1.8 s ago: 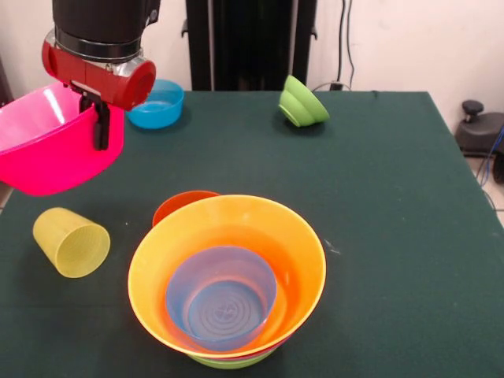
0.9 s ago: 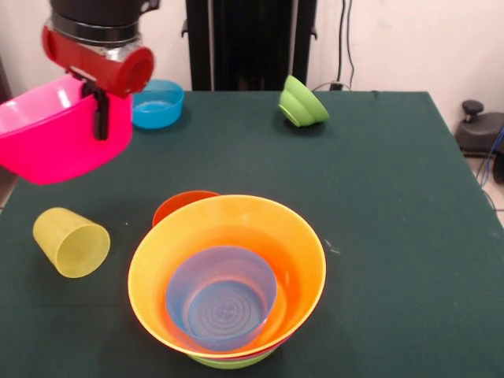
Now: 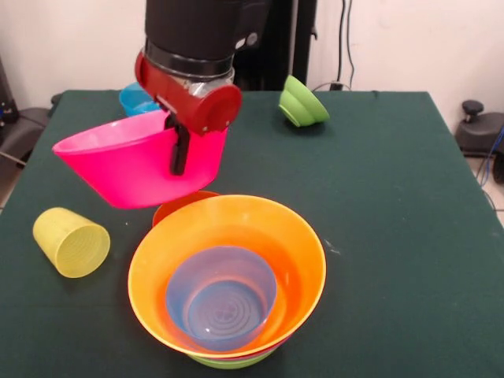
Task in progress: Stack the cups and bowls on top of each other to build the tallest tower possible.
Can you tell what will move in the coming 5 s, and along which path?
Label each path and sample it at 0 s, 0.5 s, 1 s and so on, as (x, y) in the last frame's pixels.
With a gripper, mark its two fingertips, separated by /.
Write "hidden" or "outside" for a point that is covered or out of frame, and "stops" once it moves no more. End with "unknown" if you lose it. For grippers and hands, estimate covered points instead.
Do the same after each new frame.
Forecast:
large pink bowl: (144, 157) (102, 180) (77, 201) (69, 212) (68, 205) (70, 175) (63, 155) (70, 170) (102, 208) (122, 221) (129, 222)
gripper: (169, 171)/(169, 171) (122, 205)/(122, 205) (89, 232)/(89, 232) (81, 245)/(81, 245) (74, 241)/(74, 241) (87, 205)/(87, 205) (71, 175)/(71, 175) (83, 189)/(83, 189) (146, 240)/(146, 240) (167, 256)/(167, 256) (178, 258)/(178, 258)

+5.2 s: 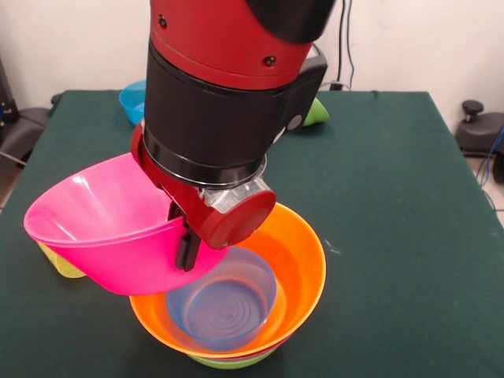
large pink bowl: (132, 223) (124, 220) (117, 223) (120, 219) (140, 216) (172, 233) (204, 246) (198, 246) stops
gripper: (176, 259)/(176, 259) (167, 259)/(167, 259) (157, 262)/(157, 262) (158, 260)/(158, 260) (175, 259)/(175, 259) (203, 259)/(203, 259) (239, 271)/(213, 233) (224, 243)/(199, 205) (176, 227)/(155, 188) (78, 206)/(64, 169) outside

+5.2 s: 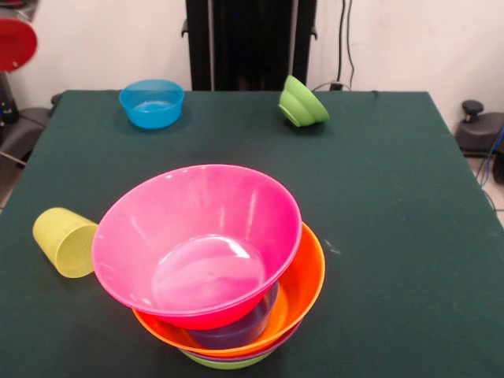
gripper: outside outside outside outside (5, 172)/outside (5, 195)/outside (10, 209)/outside (24, 220)/outside (34, 228)/(8, 197) (51, 237)/(24, 207) (101, 268)/(72, 240)

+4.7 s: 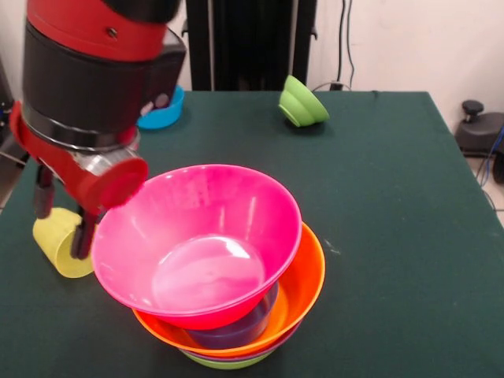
gripper: (71, 250)/(44, 220) (114, 273)/(85, 244) (115, 256)/(76, 235) (48, 223)/(1, 205) (41, 222)/outside (51, 223)/(8, 200) (47, 219)/(5, 194) (43, 213)/(3, 188) (43, 193)/(9, 169) (31, 196)/(1, 173) (22, 209)/outside

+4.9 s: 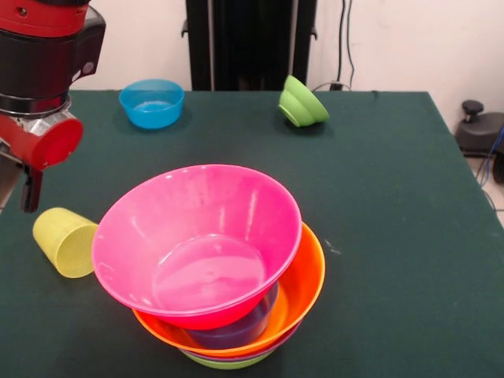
gripper: (23, 208)/outside (26, 212)/outside (47, 238)/(17, 216) (61, 264)/(29, 242) (73, 260)/(43, 239) (71, 259)/(41, 238) (68, 229)/(39, 207) outside outside outside (22, 120)/outside

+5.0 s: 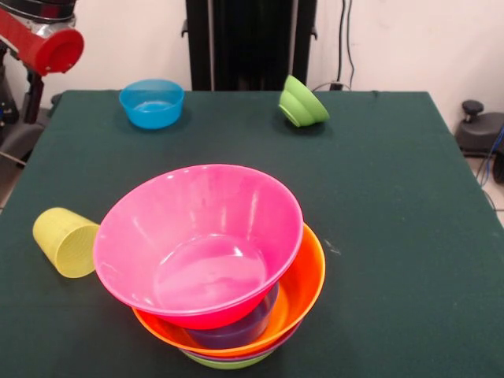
gripper: (23, 120)/outside (38, 124)/(13, 102) (42, 125)/(16, 103) (29, 121)/(3, 100) (25, 117)/outside (10, 106)/outside outside outside outside outside outside

